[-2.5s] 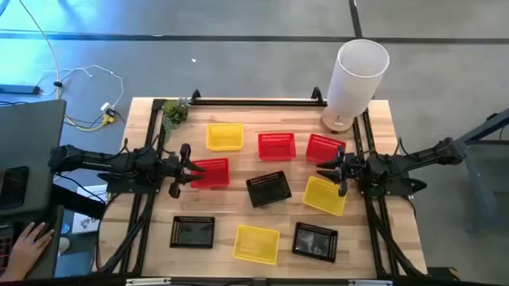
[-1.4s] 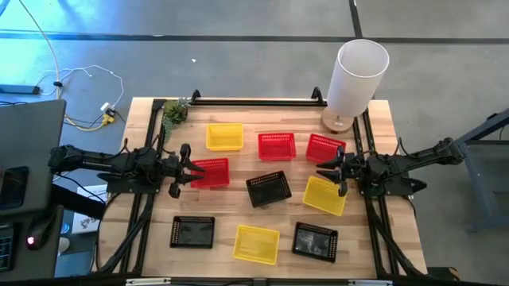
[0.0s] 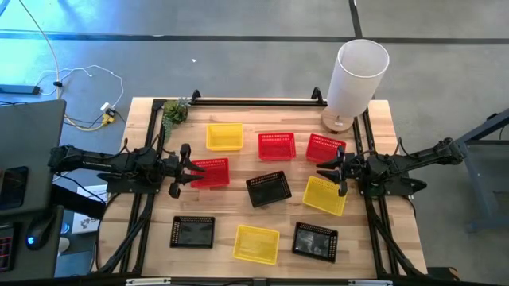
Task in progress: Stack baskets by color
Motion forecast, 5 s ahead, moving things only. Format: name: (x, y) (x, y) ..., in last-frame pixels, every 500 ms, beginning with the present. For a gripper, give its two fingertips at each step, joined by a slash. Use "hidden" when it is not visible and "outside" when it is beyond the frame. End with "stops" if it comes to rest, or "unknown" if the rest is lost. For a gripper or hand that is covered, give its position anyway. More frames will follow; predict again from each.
robot's right gripper: (316, 171)/(316, 166) (316, 171)/(316, 166) (316, 171)/(316, 166) (316, 171)/(316, 166) (316, 171)/(316, 166) (316, 171)/(316, 166) (320, 165)/(319, 160) (335, 162)/(334, 157) (323, 162)/(322, 157) (318, 184)/(318, 178) (315, 205)/(315, 199)

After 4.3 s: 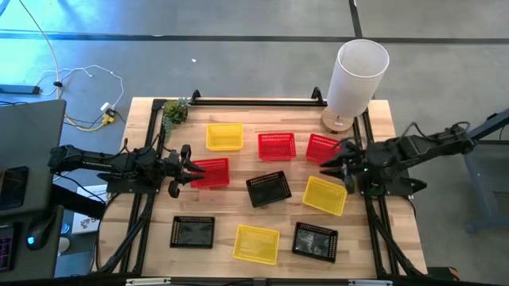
black plastic basket: (315, 241) (315, 241) (315, 241) (315, 241) (315, 241) (315, 241) (315, 241) (313, 239) (306, 226) (292, 202) (280, 179)
robot's right gripper: (319, 174)/(319, 169) (315, 198)/(315, 192) (315, 215)/(315, 210) (314, 224)/(315, 219) (312, 228)/(313, 222) (311, 229)/(313, 223) (312, 230)/(313, 225) (313, 228)/(313, 228) (303, 211)/(303, 211) (289, 186)/(289, 186) (280, 162)/(280, 162)

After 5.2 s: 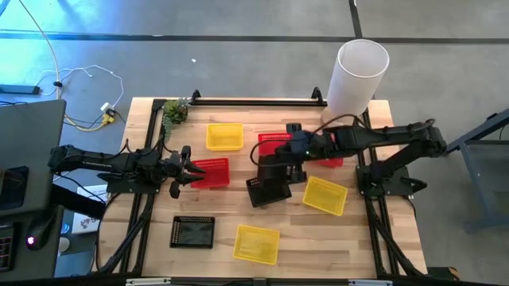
black plastic basket: (278, 170) (274, 154) (272, 164) (271, 177) (271, 184) stops
robot's left gripper: (206, 174)/(205, 178) (206, 174)/(205, 178) (206, 174)/(205, 178) (206, 174)/(205, 178) (206, 174)/(205, 179) (206, 175)/(205, 179) (206, 175)/(205, 179) (206, 173)/(205, 177) (207, 169)/(206, 177) (206, 162)/(205, 170) (205, 158)/(206, 165)
robot's right gripper: (277, 154)/(277, 154) (274, 139)/(274, 139) (269, 149)/(269, 149) (266, 167)/(266, 167) (265, 175)/(265, 175) (265, 178)/(265, 178) (266, 177)/(266, 176) (268, 174)/(267, 168) (271, 164)/(271, 158) (281, 159)/(281, 153) (282, 158)/(282, 151)

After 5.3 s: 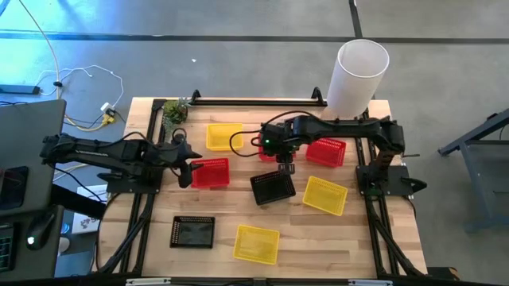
red plastic basket: (210, 172) (210, 172) (210, 172) (210, 172) (210, 171) (213, 170) (225, 172) (242, 153) (236, 145) (232, 146) (231, 153)
robot's left gripper: (202, 157)/(203, 164) (203, 163)/(204, 170) (206, 174)/(206, 181) (207, 181)/(207, 188) (206, 180)/(206, 187) (208, 183)/(208, 184) (222, 183)/(222, 184) (239, 167)/(239, 167) (233, 152)/(233, 152) (230, 163)/(230, 163) (226, 168)/(226, 168)
robot's right gripper: (279, 158)/(278, 152) (276, 155)/(277, 149) (277, 152)/(277, 146) (277, 152)/(278, 146) (279, 152)/(279, 146) (289, 146)/(290, 140) (292, 140)/(294, 134) (298, 128)/(301, 122) (281, 137)/(282, 130) (258, 159)/(257, 152) (245, 172)/(243, 165)

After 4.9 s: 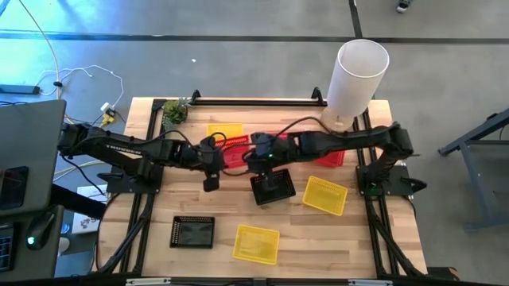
red plastic basket: (231, 153) (228, 156) (231, 155) (234, 153) (238, 151) (251, 144) (276, 131) (296, 118) (297, 124) (282, 138) (278, 141)
robot's right gripper: (247, 171)/(245, 164) (240, 172)/(239, 165) (244, 168)/(243, 161) (244, 165)/(244, 165) (248, 162)/(248, 162) (264, 155)/(264, 155) (285, 143)/(285, 143) (301, 136)/(301, 136) (302, 141)/(302, 141) (292, 151)/(292, 151) (287, 153)/(287, 153)

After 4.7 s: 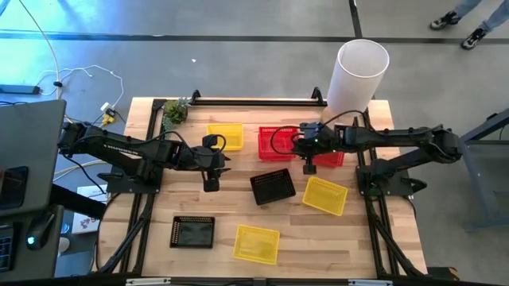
yellow plastic basket: (325, 195) (325, 195) (325, 195) (325, 195) (325, 195) (325, 195) (325, 195) (325, 195) (323, 192) (320, 188) (301, 174)
robot's right gripper: (290, 152)/(290, 152) (287, 153)/(287, 153) (287, 154)/(287, 154) (287, 154)/(288, 149) (299, 161)/(300, 156) (319, 182)/(320, 177) (334, 188)/(336, 183) (343, 191)/(345, 186) (340, 188)/(340, 187) (341, 182)/(341, 182) (330, 166)/(330, 166)

